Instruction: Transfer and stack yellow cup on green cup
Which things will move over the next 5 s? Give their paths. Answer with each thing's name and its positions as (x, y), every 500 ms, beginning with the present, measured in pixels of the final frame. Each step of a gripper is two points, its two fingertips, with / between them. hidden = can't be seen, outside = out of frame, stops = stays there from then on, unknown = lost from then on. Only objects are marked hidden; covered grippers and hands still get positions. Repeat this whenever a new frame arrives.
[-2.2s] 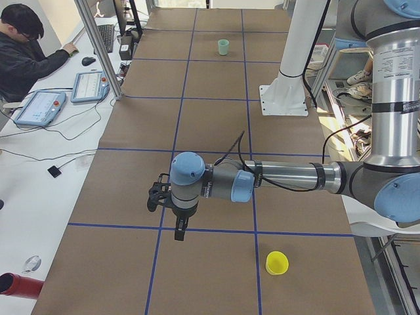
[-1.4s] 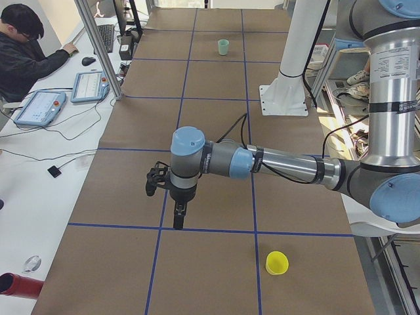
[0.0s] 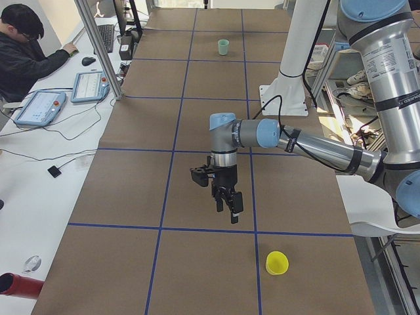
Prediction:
yellow cup: (277, 263) (277, 263) (277, 263) (277, 263) (277, 263) (277, 263) (278, 265) (279, 267) (276, 276) (271, 286) (253, 291)
left gripper: (234, 222)/(220, 211) (249, 224)/(231, 219) (264, 225)/(243, 227) (276, 229)/(253, 236) (282, 239)/(259, 248) (285, 245)/(263, 256) (288, 253)/(266, 264) (292, 265)/(270, 277) (290, 278)/(267, 287) (285, 291)/(260, 294) (268, 298)/(242, 295)

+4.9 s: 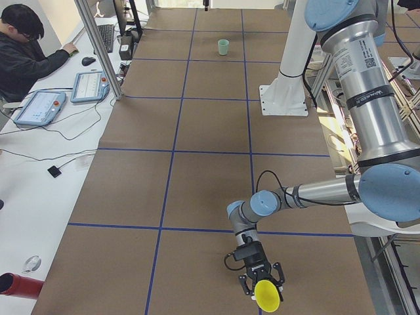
yellow cup: (266, 295) (210, 280) (162, 248) (129, 189) (133, 135) (175, 91) (189, 83) (202, 74) (210, 68) (212, 65) (213, 64)
left gripper: (282, 301)/(255, 299) (224, 289)/(200, 283) (172, 260)/(155, 249) (130, 201)/(128, 185) (129, 145)/(135, 130) (172, 99)/(177, 88) (185, 92)/(190, 80) (199, 84)/(203, 72) (208, 78)/(212, 66) (210, 74)/(214, 64) (210, 72)/(215, 62)
right gripper: (206, 10)/(206, 9) (207, 10)/(207, 9) (205, 11)/(205, 9) (200, 11)/(200, 9) (196, 18)/(196, 16) (193, 31)/(193, 29) (195, 39)/(195, 37) (197, 48)/(197, 45) (200, 54)/(199, 51) (203, 56)/(202, 53) (207, 56)/(205, 53)

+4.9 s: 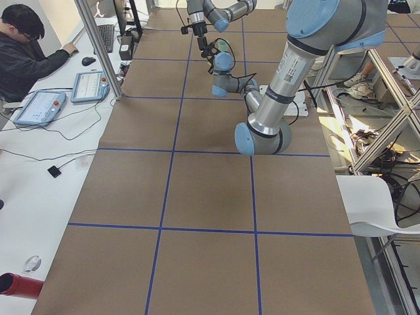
yellow cup: (213, 64) (213, 63) (212, 62) (212, 62) (212, 62) (211, 61) (203, 56) (194, 51) (189, 45) (203, 33) (213, 33)
left gripper: (210, 72)/(215, 62) (209, 72)/(215, 62) (209, 71)/(215, 62) (208, 71)/(215, 62) (208, 71)/(215, 62) (208, 71)/(215, 62) (203, 76)/(210, 67) (199, 80)/(205, 72) (193, 86)/(198, 80) (173, 106)/(176, 100) (166, 117)/(169, 110)
right gripper: (206, 56)/(205, 53) (208, 56)/(207, 53) (210, 56)/(209, 53) (213, 56)/(211, 53) (212, 55)/(211, 53) (210, 55)/(210, 53) (202, 50)/(202, 48) (194, 45)/(194, 44) (188, 40)/(189, 38) (202, 29)/(203, 27) (212, 28)/(212, 27)

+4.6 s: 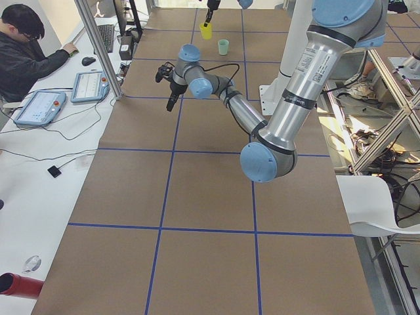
yellow cup: (206, 31) (214, 33) (222, 36) (222, 37) (221, 38) (221, 40) (222, 43) stops
left gripper: (169, 111)/(171, 105) (166, 118)/(168, 112) (163, 125)/(165, 118) (162, 126)/(164, 119) (162, 127)/(164, 121) (154, 136)/(157, 129) (143, 149)/(147, 141) (134, 166)/(140, 157) (136, 198)/(142, 187) (138, 229)/(145, 218) (145, 241)/(151, 230)
right gripper: (205, 26)/(206, 25) (213, 29)/(214, 27) (221, 31)/(221, 30) (221, 32)/(221, 30) (220, 33)/(220, 32) (218, 33)/(218, 31) (216, 31)/(216, 29) (214, 28)/(214, 26) (212, 22)/(212, 19) (210, 15)/(210, 13) (209, 11)/(209, 9)

